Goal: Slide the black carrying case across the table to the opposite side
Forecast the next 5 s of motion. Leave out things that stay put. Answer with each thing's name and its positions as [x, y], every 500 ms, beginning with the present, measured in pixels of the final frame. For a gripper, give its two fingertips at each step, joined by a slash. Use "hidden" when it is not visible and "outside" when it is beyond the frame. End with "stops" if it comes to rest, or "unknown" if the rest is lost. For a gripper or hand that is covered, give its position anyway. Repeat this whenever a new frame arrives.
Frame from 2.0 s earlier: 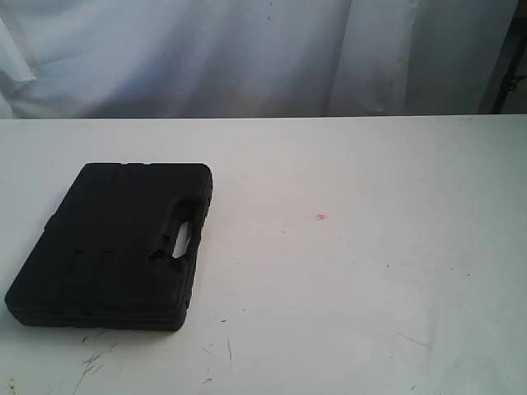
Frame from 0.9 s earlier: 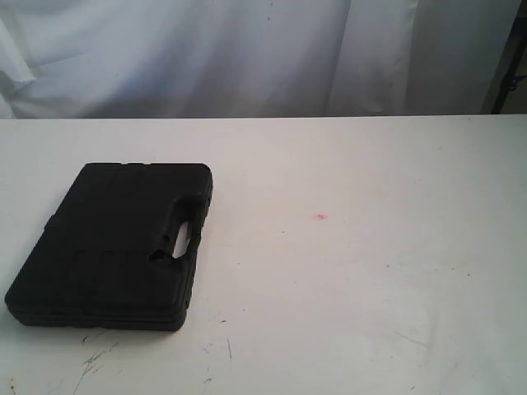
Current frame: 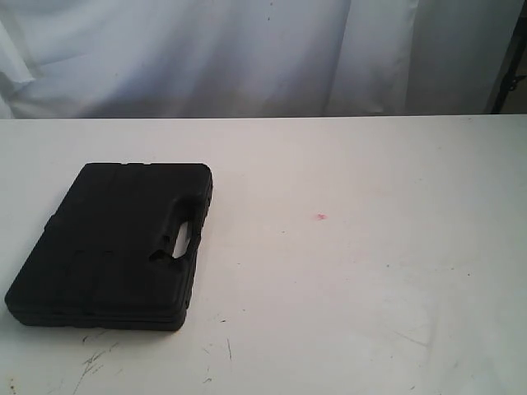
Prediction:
robot's left gripper: outside outside outside outside outside [11, 124]/[11, 124] [83, 189]/[83, 189] [184, 203]/[184, 203] [174, 220]/[209, 222] [184, 234]/[221, 235] [202, 244]/[213, 243]

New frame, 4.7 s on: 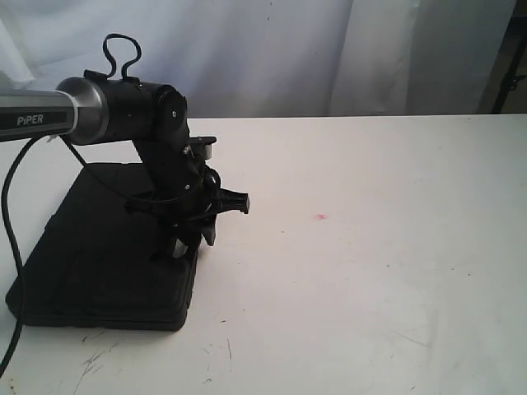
black carrying case: [117, 243] [129, 241] [158, 240] [193, 239] [223, 242] [241, 241] [244, 242] stops
robot's left gripper: [194, 243]/[217, 243] [204, 243]/[215, 242] [233, 245]/[243, 244] [269, 236]/[280, 235] [300, 244]/[311, 242] [316, 233]/[327, 230] [318, 238]/[328, 236] [319, 242]/[329, 241] [313, 224]/[354, 217] [260, 131]/[260, 131] [159, 160]/[159, 160]

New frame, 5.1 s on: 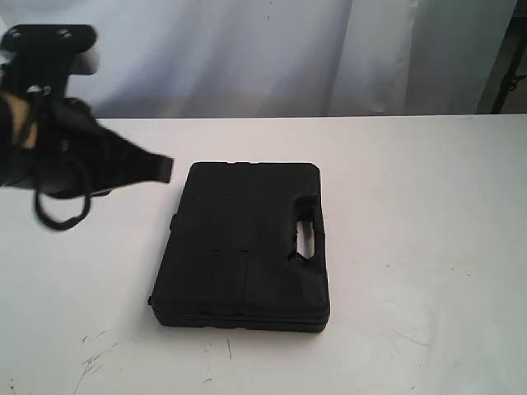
robot's left gripper: [127, 178]/[127, 178] outside outside outside outside outside outside outside stops

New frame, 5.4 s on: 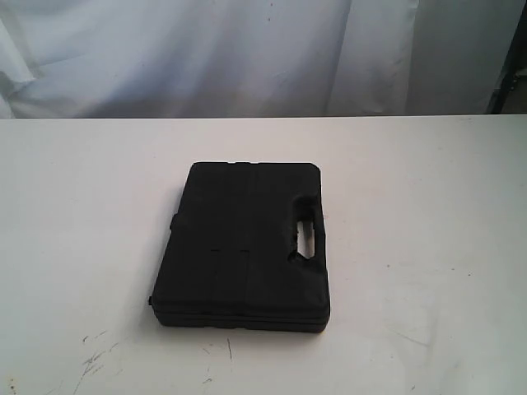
black carrying case: [245, 244] [245, 244] [245, 244] [245, 244] [245, 244] [245, 244] [245, 244] [245, 244] [269, 243] [313, 241] [351, 239]
robot's right gripper: outside outside [514, 210]/[514, 210] [447, 179]/[447, 179] [364, 192]/[364, 192] [327, 212]/[333, 213] [308, 226]/[336, 227] [306, 236]/[335, 238] [328, 246]/[339, 247] [381, 244]/[392, 244] [409, 243]/[421, 242]

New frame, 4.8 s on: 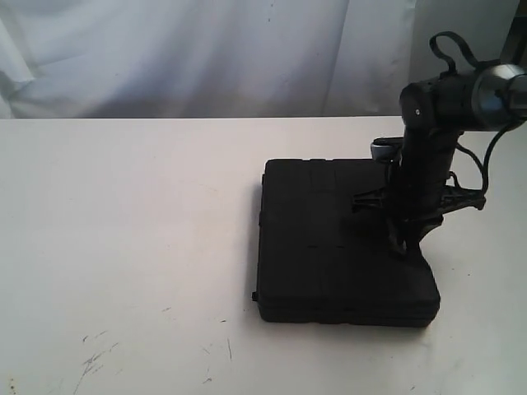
black carrying case: [341, 239] [366, 238] [390, 236] [400, 236] stops
robot's right gripper: [404, 243]/[415, 242] [426, 242]/[437, 242] [451, 240]/[463, 239] [459, 239]/[471, 239] [458, 239]/[473, 238] [463, 195]/[498, 195] [474, 53]/[475, 53] outside outside outside outside

